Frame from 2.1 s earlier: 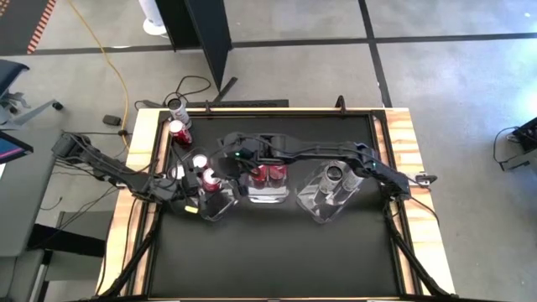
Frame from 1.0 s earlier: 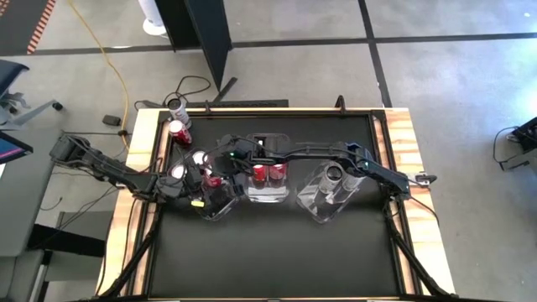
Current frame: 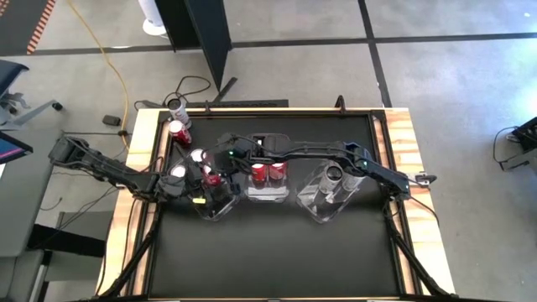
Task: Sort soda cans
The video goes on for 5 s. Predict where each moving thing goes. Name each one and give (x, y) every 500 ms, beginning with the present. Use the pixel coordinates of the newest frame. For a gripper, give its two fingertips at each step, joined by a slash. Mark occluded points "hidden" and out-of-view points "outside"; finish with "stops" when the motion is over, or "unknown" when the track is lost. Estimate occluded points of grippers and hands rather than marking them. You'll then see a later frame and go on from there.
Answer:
left gripper: (216, 180)/(208, 169) (216, 179)/(208, 168) (216, 178)/(207, 167) (216, 178)/(206, 166) (220, 180)/(203, 164) (222, 181)/(201, 163) (222, 182)/(201, 163) (219, 180)/(197, 162) (212, 176)/(190, 160) (205, 169)/(183, 154) (196, 151)/(175, 140)
right gripper: (219, 190)/(209, 169) (218, 188)/(208, 167) (218, 187)/(208, 166) (217, 186)/(207, 166) (218, 190)/(209, 169) (218, 192)/(210, 172) (217, 191)/(208, 171) (213, 188)/(205, 168) (211, 186)/(203, 166) (214, 177)/(208, 157) (230, 142)/(229, 123)

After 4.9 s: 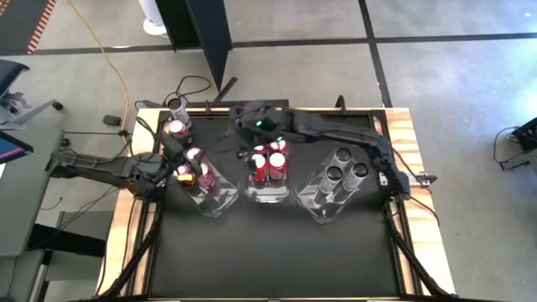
left gripper: (196, 155)/(175, 144) (198, 133)/(176, 125) (197, 113)/(174, 110) (190, 102)/(167, 101) (188, 103)/(165, 103) stops
right gripper: (223, 151)/(222, 133) (255, 106)/(255, 87) (277, 75)/(277, 61) (284, 68)/(284, 55) (290, 68)/(289, 56) (292, 71)/(291, 59) stops

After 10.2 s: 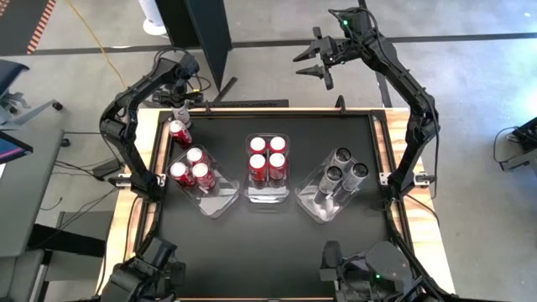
silver soda can: (180, 113) (181, 113) (181, 113) (181, 113) (182, 115) (185, 116) (201, 112) (221, 107) (248, 111) (271, 133) (299, 153)
left gripper: (190, 111)/(170, 112) (189, 111)/(171, 112) (189, 111)/(172, 112) (189, 111)/(173, 112) (190, 113)/(174, 114) (193, 113)/(177, 116) (203, 113)/(199, 109) (219, 114)/(226, 101) (245, 119)/(250, 103) (267, 141)/(273, 124) (294, 161)/(303, 145)
right gripper: (295, 72)/(293, 61) (295, 72)/(293, 61) (295, 72)/(293, 61) (295, 72)/(293, 61) (295, 72)/(293, 61) (295, 72)/(293, 61) (301, 76)/(298, 64) (310, 82)/(307, 67) (322, 93)/(320, 77) (323, 105)/(320, 89) (325, 114)/(323, 98)

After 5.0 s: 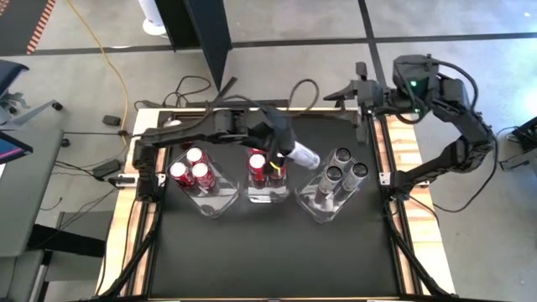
silver soda can: (301, 154) (305, 172) (305, 180) (306, 185) (306, 188) (310, 189) stops
left gripper: (296, 162)/(305, 147) (298, 178)/(310, 164) (298, 186)/(311, 173) (298, 191)/(312, 179) (300, 193)/(313, 181) (304, 194)/(316, 183) stops
right gripper: (326, 115)/(323, 99) (338, 123)/(334, 107) (338, 128)/(335, 112) (333, 131)/(331, 115) (330, 134)/(327, 117) (324, 140)/(320, 123) (324, 143)/(320, 126) (326, 146)/(322, 129) (329, 149)/(326, 133) (348, 164)/(353, 146) (353, 187)/(360, 172)

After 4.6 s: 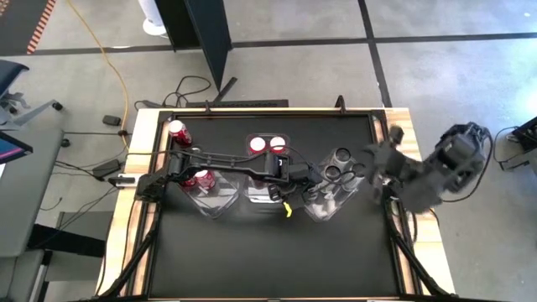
right gripper: (352, 168)/(359, 148) (353, 192)/(360, 178) (337, 198)/(346, 184) (321, 204)/(332, 191) (305, 211)/(318, 197) (302, 210)/(315, 196) stops

